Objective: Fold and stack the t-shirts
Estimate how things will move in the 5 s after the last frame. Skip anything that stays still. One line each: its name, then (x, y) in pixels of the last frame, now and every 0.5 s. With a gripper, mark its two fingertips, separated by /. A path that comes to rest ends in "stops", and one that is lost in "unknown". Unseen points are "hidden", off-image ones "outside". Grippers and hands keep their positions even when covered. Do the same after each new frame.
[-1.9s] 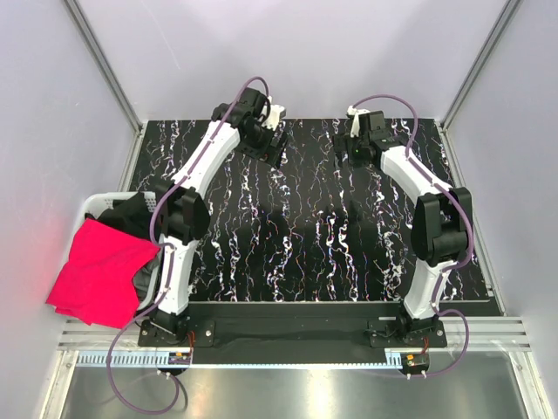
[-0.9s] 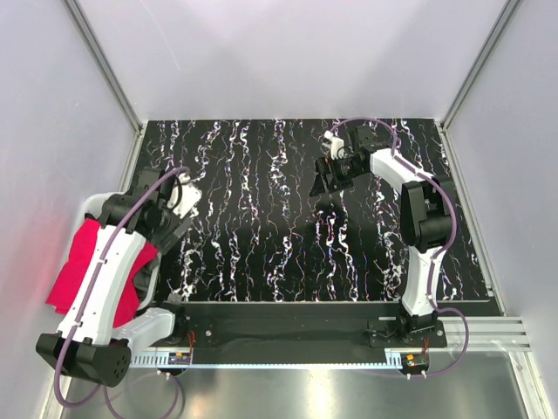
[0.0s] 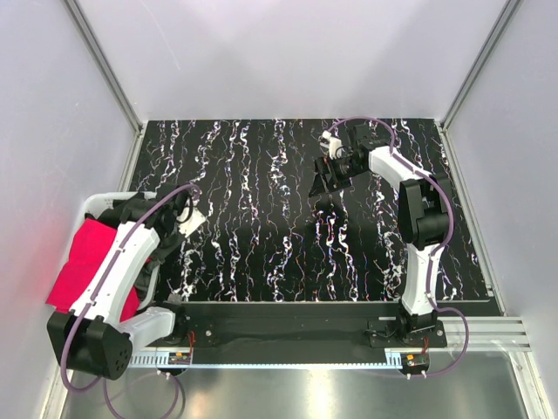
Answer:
crimson pink t-shirt: (101, 273) (100, 271) (104, 269) (102, 270) (101, 271) (101, 271) (102, 269) (119, 247) (206, 175) (306, 180) (318, 181)
left gripper: (150, 264)/(143, 258) (143, 236)/(139, 233) (134, 180)/(128, 177) (160, 245)/(145, 233) (162, 281)/(147, 265) (155, 264)/(140, 251) (146, 251)/(143, 249) (144, 196)/(140, 193) (241, 89)/(236, 88) (267, 192)/(262, 184) (255, 182)/(242, 173)
right gripper: (310, 196)/(330, 192) (310, 193)/(330, 189) (311, 190)/(331, 186) (312, 188)/(332, 184) (312, 190)/(332, 185) (311, 192)/(331, 188) (311, 192)/(331, 187) (310, 189)/(330, 185) (310, 185)/(330, 182) (357, 163)/(375, 162) (336, 145)/(348, 149)

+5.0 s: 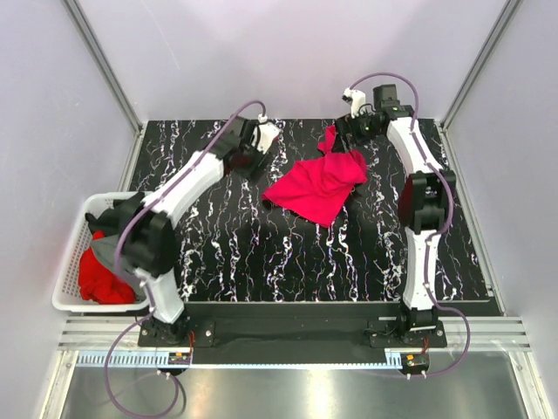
crimson pink t-shirt: (318, 181) (318, 181) (318, 181) (319, 180) (315, 192) (308, 208) stops
left gripper: (255, 182)/(242, 173) (265, 187)/(256, 181) (277, 193)/(262, 186) (270, 186)/(264, 184) (257, 200)/(250, 196) (241, 222)/(229, 215) (237, 209)/(225, 202) (237, 186)/(227, 180) (237, 185)/(228, 180) (236, 180)/(232, 177) (236, 175)/(232, 174)
right gripper: (336, 145)/(347, 148) (341, 157)/(351, 155) (343, 160)/(350, 157) (345, 156)/(349, 154) (353, 172)/(360, 169) (364, 196)/(377, 191) (366, 190)/(380, 186) (365, 178)/(379, 176) (366, 182)/(379, 179) (366, 184)/(379, 180) (366, 186)/(377, 183)

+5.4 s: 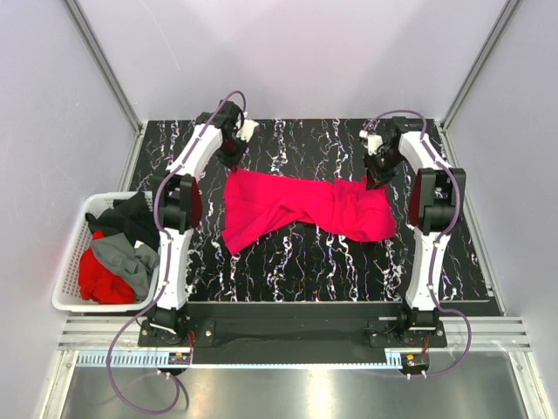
crimson pink t-shirt: (307, 209) (303, 192) (288, 157) (294, 171) (295, 173) (295, 173) (295, 173) (295, 173) (293, 169) (303, 154) (318, 155)
left gripper: (235, 171)/(232, 170) (232, 147)/(228, 146) (216, 128)/(211, 126) (227, 144)/(223, 142) (229, 152)/(225, 150) (231, 157)/(226, 156) (233, 159)/(229, 157) (235, 158)/(231, 156) (231, 143)/(226, 141) (203, 120)/(199, 118) (149, 135)/(143, 133)
right gripper: (367, 189)/(374, 187) (373, 147)/(377, 146) (371, 161)/(376, 160) (358, 160)/(370, 156) (351, 162)/(364, 157) (346, 165)/(358, 160) (347, 163)/(355, 160) (351, 157)/(355, 155) (364, 129)/(368, 130) (427, 82)/(430, 85) (525, 86)/(529, 89)

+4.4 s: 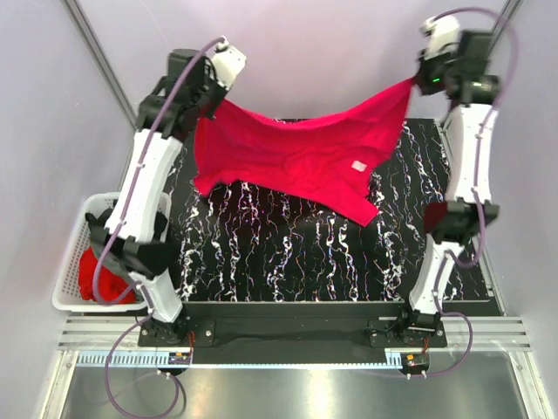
crimson pink t-shirt: (301, 154) (316, 155) (331, 188) (320, 209) (306, 200) (303, 194) (302, 199) (301, 204) stops
left gripper: (210, 118)/(206, 116) (156, 133)/(150, 131) (154, 141)/(148, 139) (192, 144)/(187, 143) (212, 145)/(207, 144) (214, 150)/(210, 148) (209, 158)/(205, 156) (208, 170)/(204, 168) (205, 181)/(201, 179) (202, 173)/(191, 166) (212, 185)/(200, 176)
right gripper: (414, 81)/(418, 85) (512, 86)/(516, 88) (525, 90)/(529, 94) (455, 105)/(459, 108) (405, 114)/(409, 116) (393, 121)/(396, 124) (395, 138)/(399, 141) (392, 154)/(395, 156) (388, 170)/(392, 172) (384, 169)/(394, 173) (359, 184)/(373, 183)

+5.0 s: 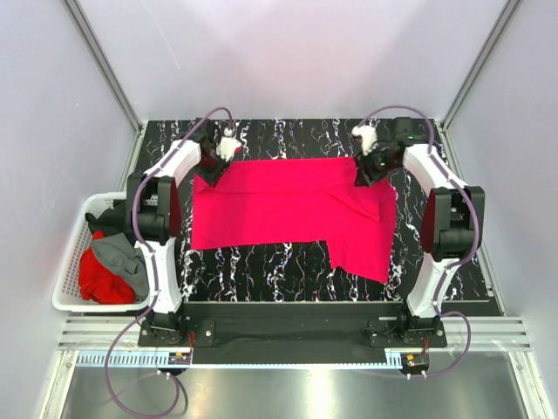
left gripper: (214, 187)/(201, 178) (209, 202)/(196, 191) stops
right gripper: (356, 186)/(370, 185) (345, 197)/(360, 194) (341, 207)/(357, 203) (344, 211)/(359, 205) (348, 207)/(361, 201) (350, 197)/(362, 192) (350, 192)/(362, 189) (348, 190)/(361, 189) (346, 199)/(360, 195) (350, 197)/(363, 191) (353, 189)/(366, 184)

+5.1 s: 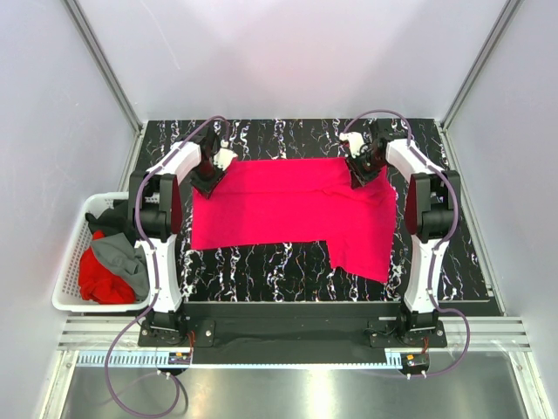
right gripper: (352, 189)/(365, 183) (349, 200)/(364, 194) (347, 202)/(362, 196) (349, 186)/(361, 181) (350, 174)/(361, 171) (350, 187)/(363, 183) (345, 188)/(357, 184) (347, 187)/(357, 183) (348, 188)/(356, 185) (338, 192)/(348, 189) (337, 198)/(348, 195)

